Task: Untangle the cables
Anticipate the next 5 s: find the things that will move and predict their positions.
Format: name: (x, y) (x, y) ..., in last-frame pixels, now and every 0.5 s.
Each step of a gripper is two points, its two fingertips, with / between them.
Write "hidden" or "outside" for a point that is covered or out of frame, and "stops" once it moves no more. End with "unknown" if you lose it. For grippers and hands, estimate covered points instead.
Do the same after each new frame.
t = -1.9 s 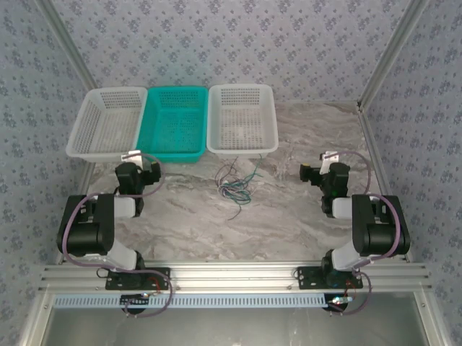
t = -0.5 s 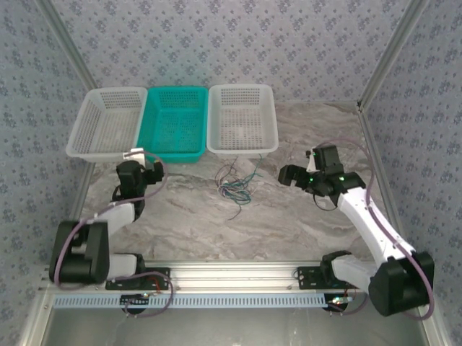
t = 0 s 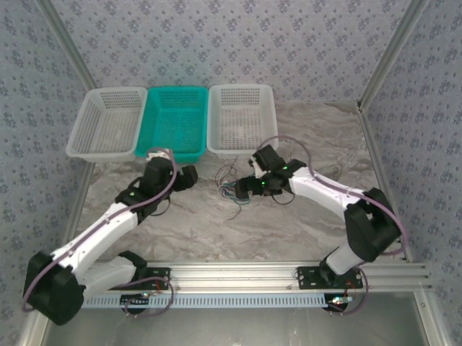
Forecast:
purple cable: (230, 185) (230, 189) (234, 209) (238, 215) (248, 200) (260, 184) (259, 174) (245, 156) (238, 145) (240, 145) (244, 155)
purple cable: (231, 187) (232, 193) (238, 215) (243, 221) (261, 212) (274, 203) (275, 204) (277, 206) (279, 207) (279, 207) (265, 201)
purple cable: (233, 195) (233, 198) (239, 221) (244, 227) (261, 217) (272, 209) (272, 209) (273, 210) (273, 210) (273, 210) (260, 204)
green cables: (239, 189) (240, 195) (245, 218) (250, 224) (269, 216) (284, 210) (284, 211) (286, 215) (287, 217) (289, 216) (277, 211)
white cable: (232, 190) (234, 194) (240, 216) (244, 223) (263, 212) (278, 204) (280, 205) (281, 208) (282, 209) (282, 208) (268, 200)
robot's left gripper: (169, 175)/(191, 170) (197, 186)/(213, 177) (206, 192)/(220, 184) (223, 196)/(232, 194) (213, 176)/(213, 176) (235, 141)/(235, 140) (247, 131)/(247, 131) (216, 97)/(217, 97) (173, 63)/(174, 62) (204, 72)/(204, 72) (188, 69)/(189, 68)
robot's right gripper: (240, 193)/(263, 190) (235, 193)/(235, 193) (240, 214)/(241, 214) (246, 220)/(246, 220) (274, 212)/(275, 212) (279, 197)/(294, 197) (257, 187)/(274, 180) (271, 191)/(278, 190) (268, 195)/(285, 194) (247, 172)/(265, 159) (237, 164)/(238, 164)

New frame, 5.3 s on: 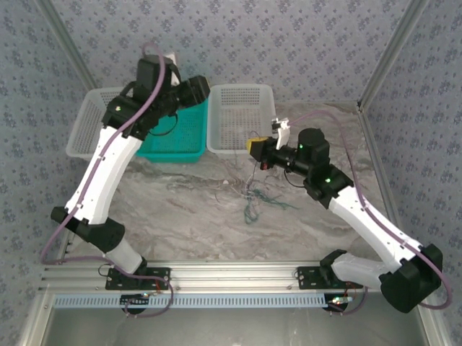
purple cable: (250, 170) (271, 160) (272, 156) (282, 143) (303, 122) (323, 102) (327, 63) (264, 80) (237, 119) (239, 130) (241, 131)
purple cable: (245, 191) (274, 184) (271, 189) (254, 195) (242, 197) (231, 199) (222, 196) stops
purple cable: (242, 195) (279, 189) (273, 197) (258, 200) (246, 203) (234, 205) (224, 202) (221, 200) stops
green cables: (258, 203) (266, 190) (263, 195) (249, 203) (240, 207) (232, 211) (225, 210) stops
white cable: (245, 189) (271, 182) (268, 186) (249, 191) (238, 195) (227, 199) (221, 200) stops
robot's left gripper: (184, 92)/(204, 85) (225, 162)/(245, 166) (268, 167)/(285, 175) (249, 176)/(260, 178) (227, 187)/(239, 189) (210, 195)/(226, 196) (211, 186)/(234, 189) (188, 146)/(215, 147) (171, 150)/(199, 149) (175, 151)/(201, 150) (180, 152)/(205, 151)
robot's right gripper: (247, 143)/(247, 143) (264, 119)/(264, 119) (269, 113)/(269, 114) (329, 83)/(329, 84) (345, 65)/(345, 65) (375, 0)/(375, 1) outside outside (235, 51)/(236, 51) (230, 99)/(245, 110) (260, 106)/(281, 115)

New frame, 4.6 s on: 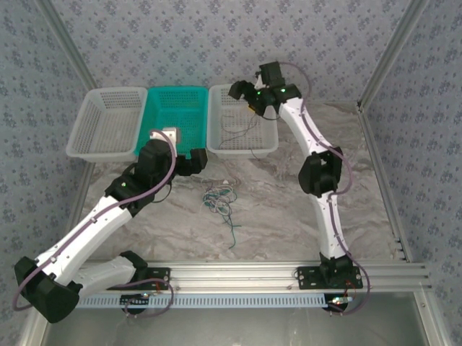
purple cable: (220, 194) (220, 194) (220, 194) (220, 194) (220, 194) (220, 194) (221, 194) (230, 187) (230, 160) (238, 143) (241, 143)
purple cable: (221, 200) (221, 200) (221, 200) (221, 200) (221, 200) (221, 200) (221, 200) (231, 197) (227, 196) (238, 161) (241, 169)
green cables: (223, 208) (223, 208) (223, 208) (223, 208) (223, 208) (223, 208) (224, 208) (233, 205) (224, 205) (234, 165) (240, 173)
white cable: (219, 199) (219, 199) (219, 199) (219, 199) (219, 199) (219, 199) (219, 198) (228, 193) (226, 199) (230, 168) (232, 172)
robot's left gripper: (175, 151)/(201, 150) (181, 153)/(206, 151) (184, 155)/(208, 152) (185, 157)/(209, 154) (178, 173)/(199, 165) (202, 188)/(217, 182) (213, 189)/(214, 189) (232, 170)/(232, 170) (230, 125)/(230, 125) (233, 110)/(233, 110) (251, 117)/(251, 117)
robot's right gripper: (232, 94)/(248, 106) (260, 124)/(282, 132) (263, 149)/(263, 149) (257, 110)/(257, 110) (247, 104)/(267, 114) (271, 122)/(292, 130) (262, 137)/(284, 141) (223, 197)/(237, 180) (229, 202)/(235, 197) (239, 197)/(257, 178) (232, 163)/(243, 154)

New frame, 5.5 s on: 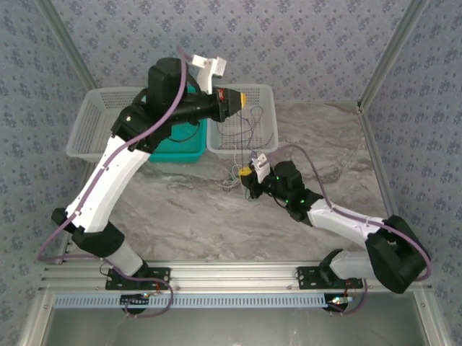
purple cable: (245, 143) (206, 86) (227, 101) (247, 86) (243, 99) (239, 111) (235, 124) stops
purple cable: (245, 177) (246, 215) (243, 221) (243, 221) (243, 221) (243, 221) (243, 221) (243, 221) (243, 221) (242, 219) (237, 209)
green cables: (246, 182) (240, 208) (238, 215) (238, 215) (238, 215) (238, 215) (238, 215) (238, 215) (238, 215) (238, 214) (238, 208)
white cable: (234, 177) (246, 218) stops
robot's left gripper: (244, 97)/(244, 97) (195, 29)/(195, 29) (219, 45)/(219, 45) (245, 28)/(246, 28) (229, 67)/(247, 66) (237, 81)/(256, 89) (201, 160)/(216, 172) (208, 212)/(216, 210) (215, 221)/(222, 218) (223, 220)/(223, 220) (227, 201)/(228, 201)
robot's right gripper: (240, 174)/(240, 173) (258, 212)/(260, 210) (252, 177)/(273, 159) (258, 162)/(283, 146) (267, 169)/(294, 156) (257, 184)/(281, 174) (255, 194)/(278, 185) (255, 197)/(279, 189) (259, 196)/(284, 190) (260, 198)/(284, 191) (235, 221)/(245, 203)

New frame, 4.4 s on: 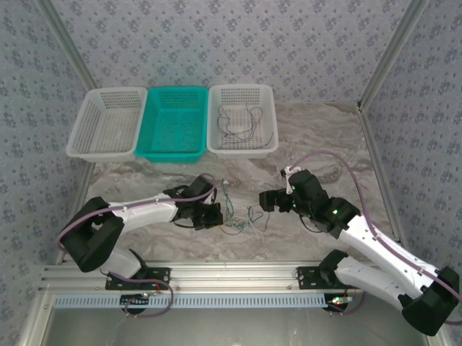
purple cable: (243, 221) (238, 211) (233, 202) (231, 196) (228, 190) (230, 189) (236, 191) (240, 192) (244, 189) (253, 186) (271, 179)
green cables: (238, 215) (238, 209) (237, 204) (231, 204) (224, 204) (224, 202) (229, 200) (232, 200) (231, 200) (217, 207) (200, 209)
white cable: (244, 222) (244, 221) (243, 218) (235, 211) (228, 203) (227, 199) (231, 199) (235, 199) (234, 201) (222, 208) (205, 208)
robot's left gripper: (221, 224)/(222, 223) (227, 206)/(228, 206) (216, 158)/(217, 158) (204, 120)/(204, 120) (209, 127)/(209, 127) (183, 134)/(199, 131) (192, 195)/(205, 187) (214, 200)/(232, 188) (225, 197)/(226, 197) (201, 210)/(202, 210) (178, 217)/(179, 217)
robot's right gripper: (263, 195)/(288, 191) (237, 218)/(251, 197) (241, 225)/(246, 218) (240, 227)/(254, 210) (221, 181)/(237, 163) (208, 156)/(208, 156) (217, 154)/(218, 154) (222, 157)/(222, 156) (230, 156)/(231, 156) (301, 132)/(302, 131) (357, 130)/(358, 131)

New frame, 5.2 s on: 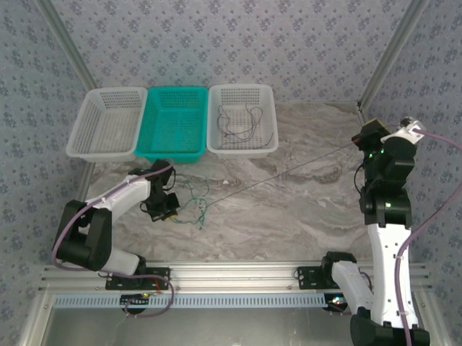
purple cable: (279, 175) (292, 159) (359, 156) (321, 129) (240, 66) (260, 99) (250, 128) (247, 127) (244, 126) (242, 125) (237, 121)
green cables: (193, 208) (172, 197) (166, 189) (170, 186) (174, 185) stops
white cable: (199, 205) (176, 196) (171, 188) (174, 187) stops
robot's left gripper: (171, 217)/(172, 217) (151, 204)/(152, 204) (146, 198)/(147, 197) (130, 179)/(149, 164) (126, 172)/(145, 156) (130, 175)/(150, 161) (133, 175)/(153, 161) (135, 174)/(155, 161) (161, 171)/(181, 163) (169, 169)/(189, 163) (164, 173)/(185, 165)
robot's right gripper: (375, 121)/(375, 122) (398, 106)/(399, 106) (409, 95)/(409, 95) (350, 56)/(351, 56) outside (253, 0)/(254, 0) (237, 97)/(238, 97) (243, 87)/(266, 84) (277, 146)/(297, 150) (274, 159)/(278, 159) (258, 127)/(258, 127)

